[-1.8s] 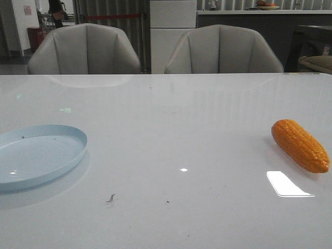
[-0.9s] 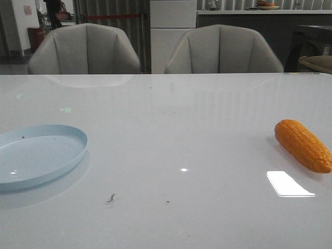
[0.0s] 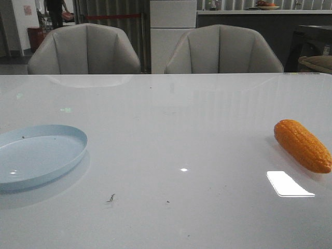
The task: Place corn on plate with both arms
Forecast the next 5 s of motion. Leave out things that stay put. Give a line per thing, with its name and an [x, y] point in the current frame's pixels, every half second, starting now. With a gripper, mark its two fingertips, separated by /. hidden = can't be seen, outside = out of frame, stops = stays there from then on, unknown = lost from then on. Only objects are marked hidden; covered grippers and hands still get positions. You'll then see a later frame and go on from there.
light blue plate: [29, 157] [29, 157] [29, 157] [29, 157] [29, 157] [35, 152] [44, 144] [117, 96] [158, 117] [172, 154] [169, 156]
robot's left gripper: outside outside outside outside outside outside outside [71, 75]/[77, 73] [126, 126]/[132, 124] [122, 154]/[130, 152] [118, 109]/[139, 104]

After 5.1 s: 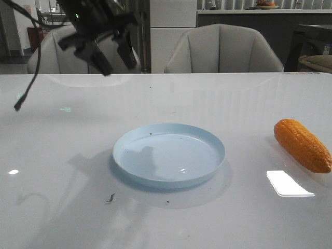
orange corn cob: [303, 146] [303, 146] [303, 146] [303, 146] [303, 146] [302, 143] [299, 130] [234, 94] [184, 139] [175, 150] [175, 150]
robot's left gripper: [114, 75]/[134, 69] outside outside outside outside outside outside outside stops
robot's right gripper: outside outside outside [321, 38]/outside [290, 110]/[325, 109] [286, 140]/[315, 141] [284, 138]/[309, 139] [216, 79]/[238, 79] [152, 136]/[175, 131] [143, 137]/[174, 129] outside

